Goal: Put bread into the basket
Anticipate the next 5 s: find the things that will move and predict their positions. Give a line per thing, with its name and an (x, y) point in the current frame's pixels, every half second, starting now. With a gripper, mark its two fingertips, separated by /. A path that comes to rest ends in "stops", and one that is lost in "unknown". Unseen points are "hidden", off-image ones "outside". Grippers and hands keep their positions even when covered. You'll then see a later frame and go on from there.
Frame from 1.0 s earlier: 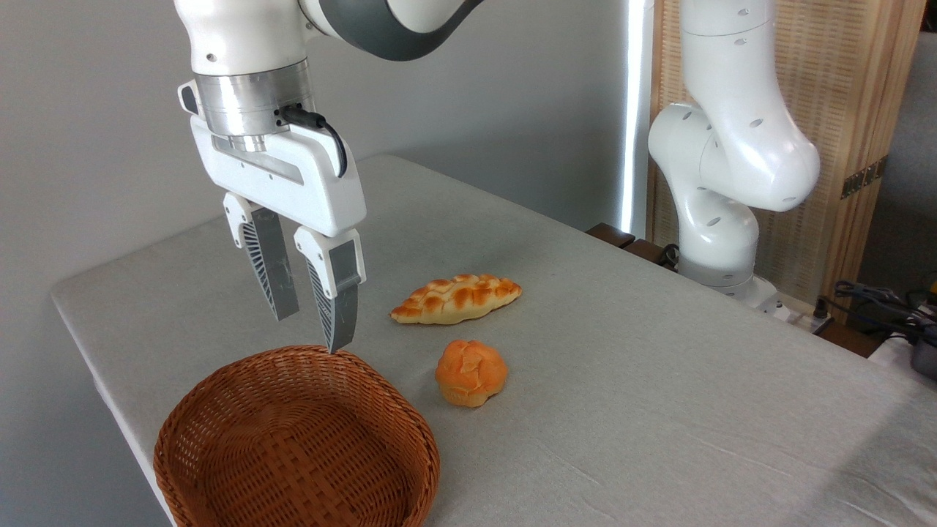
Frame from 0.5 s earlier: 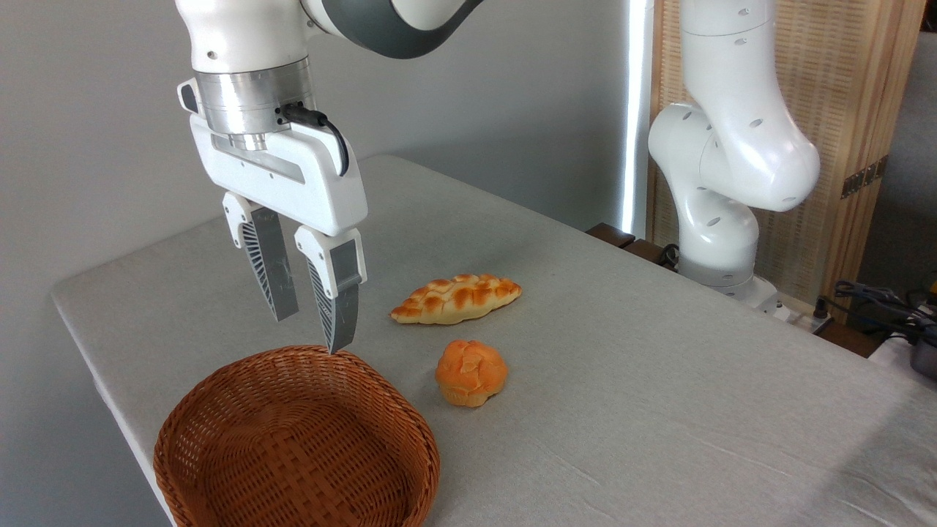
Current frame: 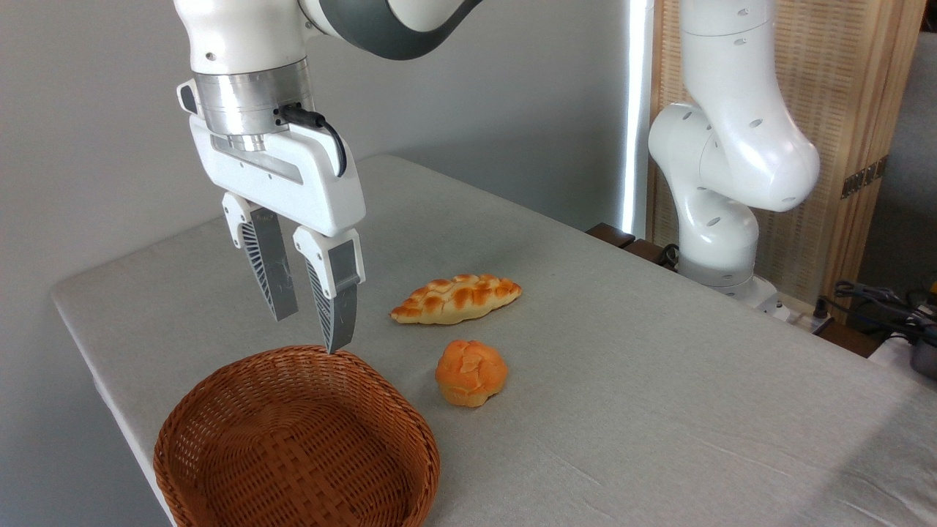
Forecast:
round orange bread roll: (471, 373) (471, 373) (471, 373) (471, 373) (471, 373) (471, 373) (468, 373) (465, 372) (462, 371) (453, 364) (414, 345)
robot gripper: (287, 318)/(340, 350) (318, 319)/(370, 350) (380, 319)/(431, 348) (419, 346)/(470, 375) (427, 353)/(480, 382) (444, 360)/(495, 388) (447, 361)/(494, 389) (451, 363)/(492, 389) (451, 361)/(490, 387) (443, 351)/(478, 377) (406, 330)/(440, 360)

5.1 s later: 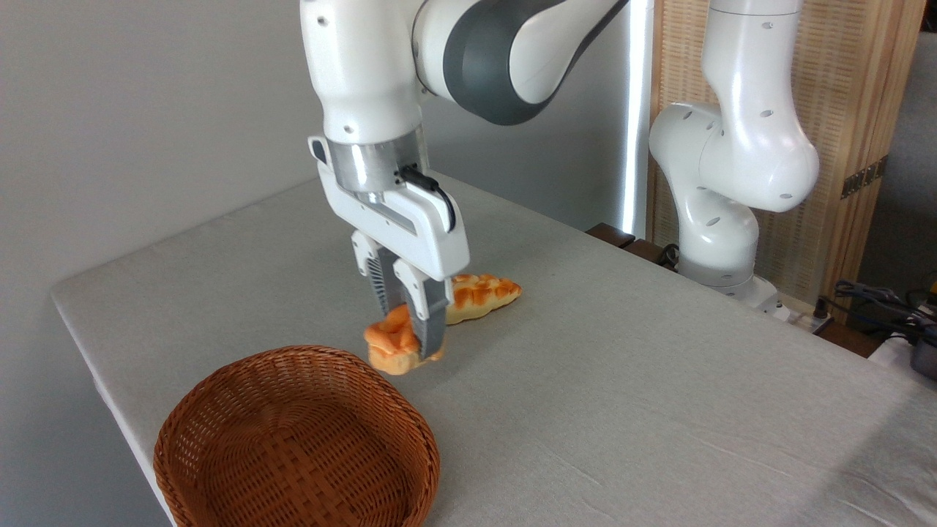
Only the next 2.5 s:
round orange bread roll: (403, 340) (309, 360) (291, 369) (272, 483) (259, 508) (259, 508)
robot gripper: (395, 325)/(429, 356) (309, 350)/(337, 384) (291, 359)/(321, 395) (285, 357)/(326, 399) (290, 341)/(333, 382) (324, 302)/(370, 340)

